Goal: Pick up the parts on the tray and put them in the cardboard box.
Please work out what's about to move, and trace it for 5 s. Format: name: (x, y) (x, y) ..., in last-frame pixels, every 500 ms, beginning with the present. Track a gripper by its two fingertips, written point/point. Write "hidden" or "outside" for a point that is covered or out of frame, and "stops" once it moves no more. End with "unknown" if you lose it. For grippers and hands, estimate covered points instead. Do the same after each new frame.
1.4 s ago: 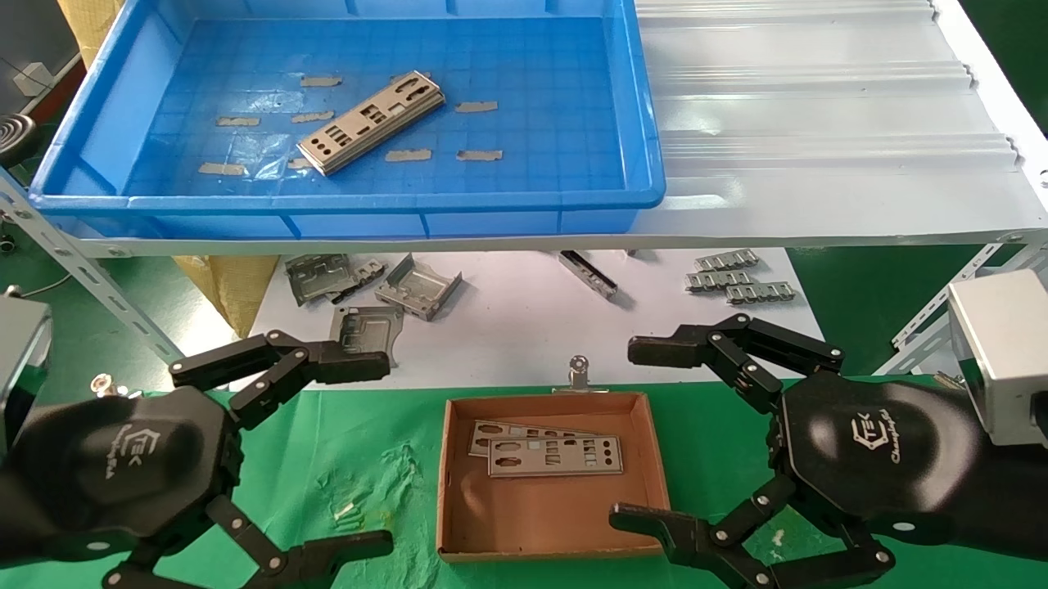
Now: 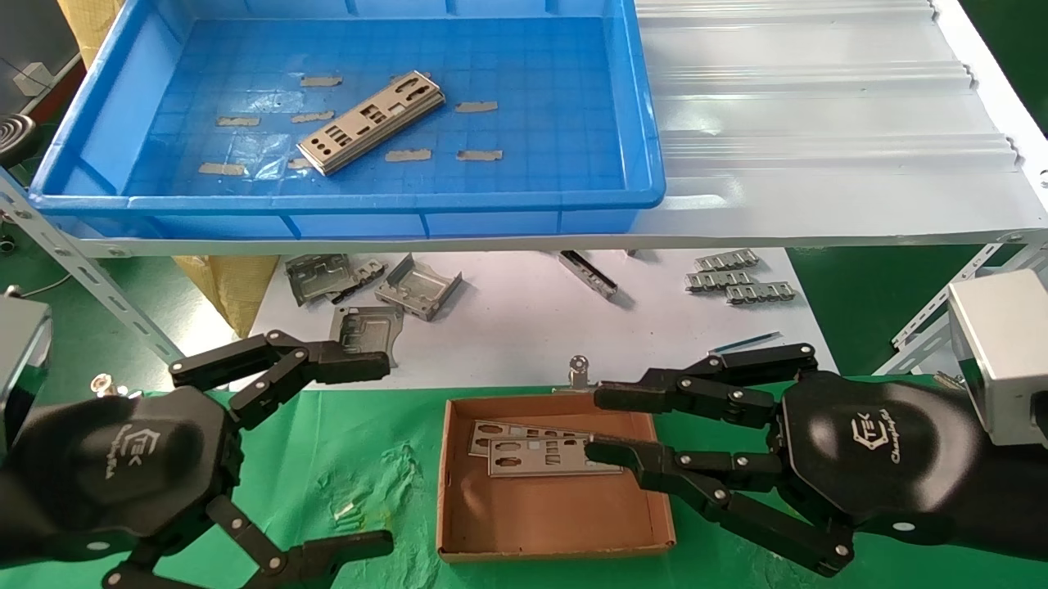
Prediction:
metal I/O shield plate: (370, 119) (370, 119) (370, 119) (370, 119) (370, 119) (370, 119) (370, 119) (369, 117) (360, 108) (361, 96) (369, 104)
metal I/O shield plate: (372, 123) (372, 123) (372, 123) (372, 123) (372, 123) (372, 123) (371, 122) (369, 120) (360, 111) stops
metal I/O shield plate: (372, 124) (372, 124) (372, 124) (372, 124) (372, 124) (372, 124) (371, 124) (369, 122) (361, 113) stops
robot's left gripper: (379, 526)/(378, 384) (380, 501)/(377, 363) (406, 228)/(378, 145) (423, 137)/(384, 84) (421, 134)/(378, 86) (425, 129)/(380, 83) (422, 123)/(377, 82) (414, 115)/(379, 85) (403, 96)/(382, 79) (404, 83)/(384, 67) (410, 96)/(388, 78)
robot's right gripper: (594, 461)/(599, 394) (591, 434)/(593, 417) (592, 430)/(592, 421) (592, 430)/(592, 421) (592, 430)/(592, 421) (592, 441)/(594, 411) (598, 475)/(604, 383) (614, 510)/(621, 360) (621, 521)/(627, 354) stops

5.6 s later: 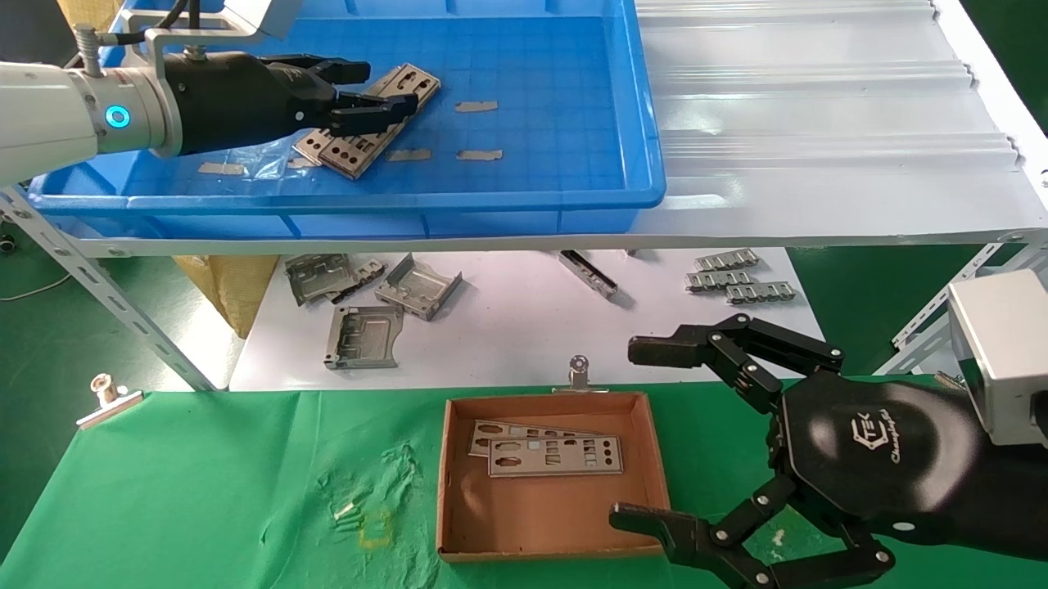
metal I/O shield plate: (380, 121) (373, 116) (370, 115) (369, 117) (369, 119) (368, 119) (367, 119) (366, 124) (364, 130) (361, 137) (357, 141)
metal I/O shield plate: (359, 116) (357, 111) (354, 103) (357, 81) (361, 58) (363, 58) (374, 79) (381, 101) (379, 123) (380, 142) (386, 146)
metal I/O shield plate: (357, 118) (355, 113) (354, 105) (357, 82) (361, 58) (363, 58) (374, 79) (382, 101) (382, 123) (383, 142) (390, 148)
robot's left gripper: (413, 104)/(379, 76) (409, 102)/(384, 82) (400, 88)/(388, 78) (396, 43)/(390, 37) (391, 1)/outside (402, 13)/(399, 10) (405, 36)/(402, 34) (398, 39)/(395, 37) (388, 46)/(383, 42) (394, 53)/(373, 39) (401, 88)/(362, 60)

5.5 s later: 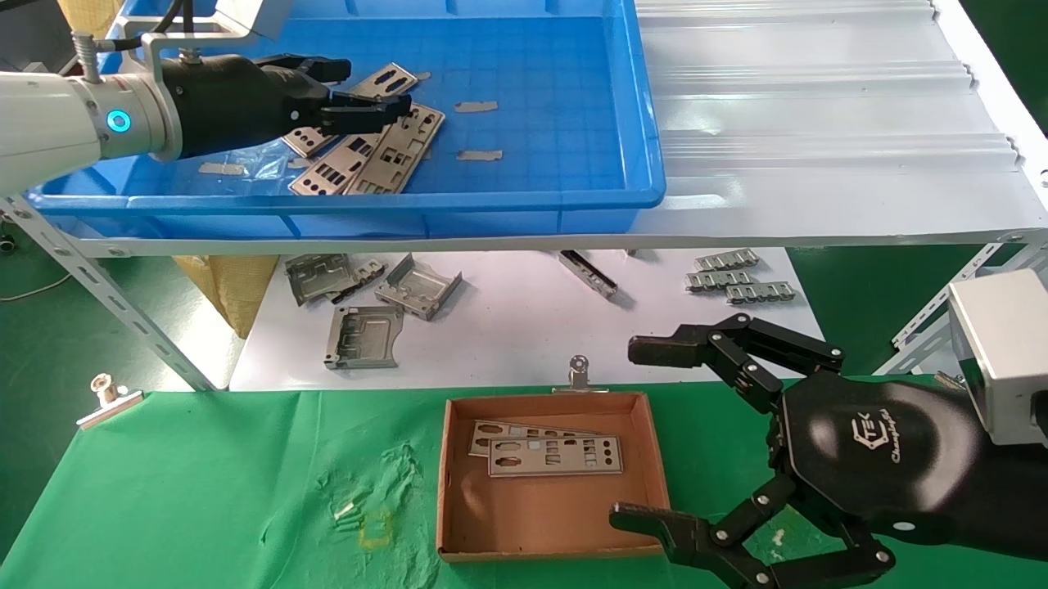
metal I/O shield plate: (349, 110) (346, 99) (343, 86) (342, 65) (355, 41) (422, 193) (514, 417) (535, 460) (539, 458) stops
robot's left gripper: (405, 104)/(359, 70) (398, 102)/(362, 75) (387, 80)/(367, 66) (382, 36)/(363, 22) (415, 8)/outside (454, 159)/(445, 130) (537, 414)/(533, 384) (577, 451)/(573, 425) (581, 456)/(577, 425) (594, 467)/(582, 409) (581, 474)/(565, 393)

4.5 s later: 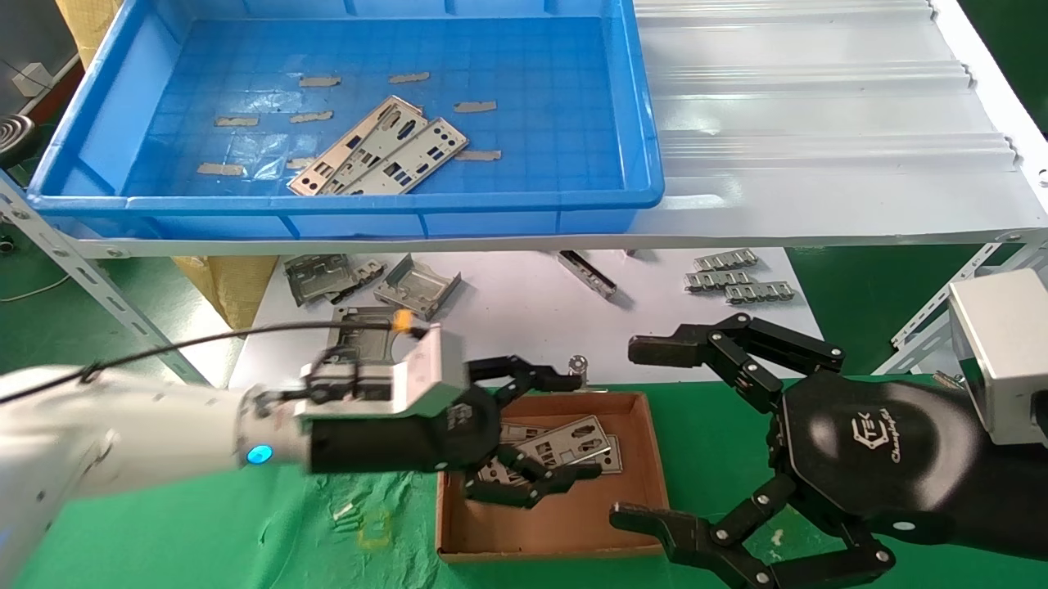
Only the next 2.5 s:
robot's left gripper: (594, 467)/(582, 409) (581, 474)/(565, 393) (544, 453)/(526, 367) (491, 438)/(474, 346) (434, 452)/(423, 345) (385, 512)/(383, 376)

